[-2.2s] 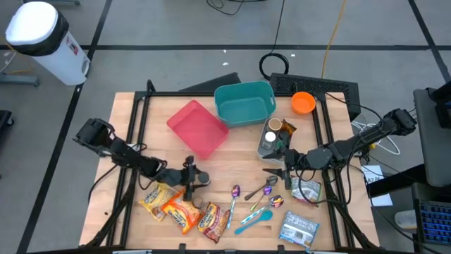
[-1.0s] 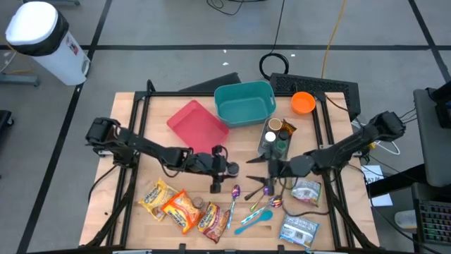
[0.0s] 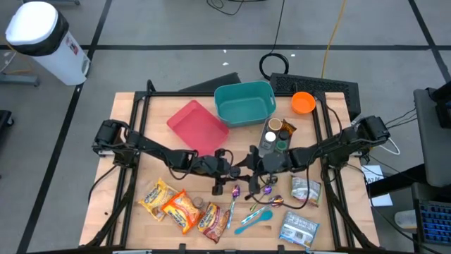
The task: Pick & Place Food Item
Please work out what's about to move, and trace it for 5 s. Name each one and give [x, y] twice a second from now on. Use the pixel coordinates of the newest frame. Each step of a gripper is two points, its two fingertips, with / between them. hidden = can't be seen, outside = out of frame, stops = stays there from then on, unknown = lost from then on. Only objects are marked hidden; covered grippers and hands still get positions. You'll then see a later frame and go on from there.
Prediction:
purple spice jar with dark lid: [235, 174] [247, 167] [259, 160] [269, 146] [269, 149] stops
robot's left gripper: [236, 172]/[236, 179] [235, 166]/[234, 182] [234, 159]/[233, 178] stops
robot's right gripper: [234, 176]/[234, 166] [238, 175]/[237, 166] [261, 162]/[262, 153] [268, 148]/[272, 140] [267, 150]/[271, 143] [264, 152]/[269, 145] [263, 156]/[268, 147] [265, 154]/[270, 145] [267, 154]/[272, 146] [264, 154]/[268, 146] [264, 156]/[269, 145]

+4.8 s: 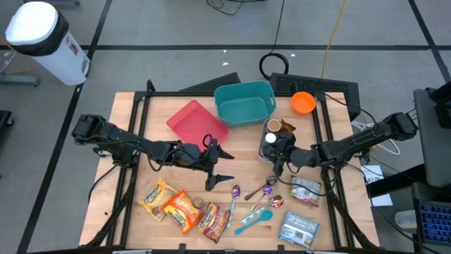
green and silver snack bag: [306, 190] [306, 190] [306, 190] [306, 190] [306, 190] [307, 190] [282, 194] [253, 160] [247, 141] stops
robot's left gripper: [234, 158]/[234, 177] [234, 158]/[234, 177] [234, 158]/[234, 177] [235, 157]/[235, 177] [235, 158]/[235, 177] [235, 157]/[235, 177] [238, 155]/[237, 175] [237, 146]/[239, 165] [229, 131]/[238, 148] [229, 128]/[238, 144] [236, 130]/[240, 140]
robot's right gripper: [264, 155]/[268, 146] [263, 156]/[269, 144] [265, 175]/[264, 162] [292, 187]/[293, 173] [306, 192]/[309, 181] [311, 190]/[311, 189] [287, 193]/[287, 193] [258, 156]/[258, 156] [250, 141]/[250, 141] stops

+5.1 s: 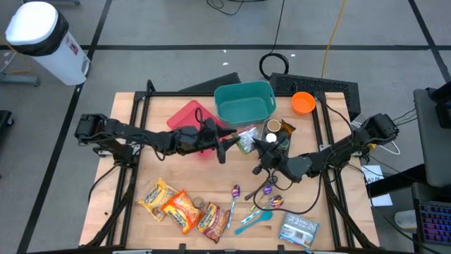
green and silver snack bag: [247, 139] [238, 133] [230, 98] [223, 101] [223, 110] [224, 109] [224, 106] stops
robot's left gripper: [237, 131]/[240, 137] [234, 124]/[234, 124] [223, 89]/[223, 89] [225, 96]/[225, 96] [220, 104]/[221, 104] [215, 103]/[221, 107] [214, 97]/[219, 104] [213, 116]/[217, 126] [213, 119]/[216, 129] stops
robot's right gripper: [252, 139]/[252, 139] [255, 147]/[257, 143] [262, 154]/[268, 144] [261, 150]/[267, 140] [261, 150]/[267, 141] [261, 152]/[267, 143] [276, 153]/[284, 144] [305, 200]/[307, 186] [289, 232]/[283, 220] [290, 218]/[290, 208] [290, 222]/[290, 214]

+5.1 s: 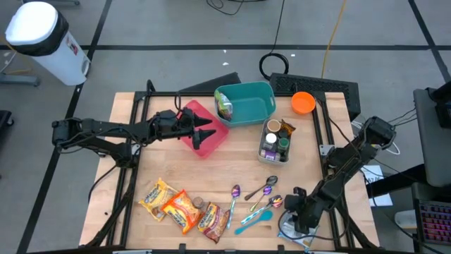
light blue snack bag: [299, 230] [297, 229] [277, 217] [254, 187] [244, 170] [242, 167] [241, 165] [240, 147] [240, 113] [237, 93] [233, 98]
teal plastic spoon: [255, 222] [255, 222] [249, 225] [245, 228] stops
robot's left gripper: [212, 121]/[216, 131] [212, 122]/[216, 131] [213, 123]/[216, 132] [222, 136]/[222, 148] [236, 147]/[238, 160] [239, 158]/[238, 172] [239, 156]/[240, 164] [238, 141]/[238, 141] [230, 96]/[231, 97] [235, 90]/[235, 90] [229, 96]/[229, 96]
robot's right gripper: [290, 221]/[290, 214] [290, 217]/[290, 217] [277, 207]/[277, 207] [257, 181]/[257, 181] [247, 159]/[247, 159] [246, 159]/[246, 159] [246, 159]/[246, 159] [252, 156]/[252, 154] [261, 162]/[261, 159] stops

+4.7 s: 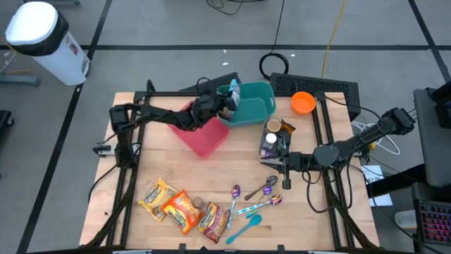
light blue snack bag: [233, 95] [234, 100] [234, 103] stops
yellow chip bag: [159, 200] [159, 200] [159, 200] [159, 200] [159, 200] [159, 200] [159, 200] [159, 200] [159, 200] [158, 200] [166, 183]
robot's left gripper: [231, 92]/[231, 92] [229, 97]/[230, 97] [228, 98]/[231, 98] [231, 95]/[237, 97] [238, 104]/[239, 111] [215, 149]/[215, 159] [180, 169]/[183, 176] [158, 175]/[164, 180] [156, 179]/[162, 185] [156, 183]/[157, 184] [164, 168]/[164, 168]

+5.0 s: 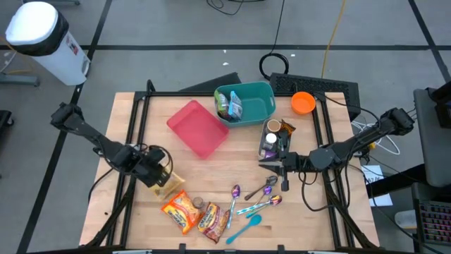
yellow chip bag: [166, 183] [187, 170] [209, 157] [226, 147] [226, 146] [227, 147] [230, 150] [242, 135] [254, 99] [248, 106] [247, 110]
robot's left gripper: [164, 168]/[164, 168] [189, 157]/[189, 158] [214, 143]/[214, 143] [224, 138]/[224, 138] [225, 138]/[225, 138] [225, 138]/[225, 138] [215, 135]/[217, 144] [207, 133]/[210, 145] [207, 133]/[210, 145] [207, 130]/[211, 142] [207, 126]/[211, 137]
robot's right gripper: [259, 164]/[259, 161] [259, 164]/[259, 161] [249, 162]/[249, 159] [240, 166]/[242, 153] [238, 162]/[240, 153] [239, 158]/[239, 158] [240, 158]/[240, 158] [248, 130]/[248, 130] [254, 92]/[254, 92] [246, 99]/[246, 99] [240, 108]/[240, 108]

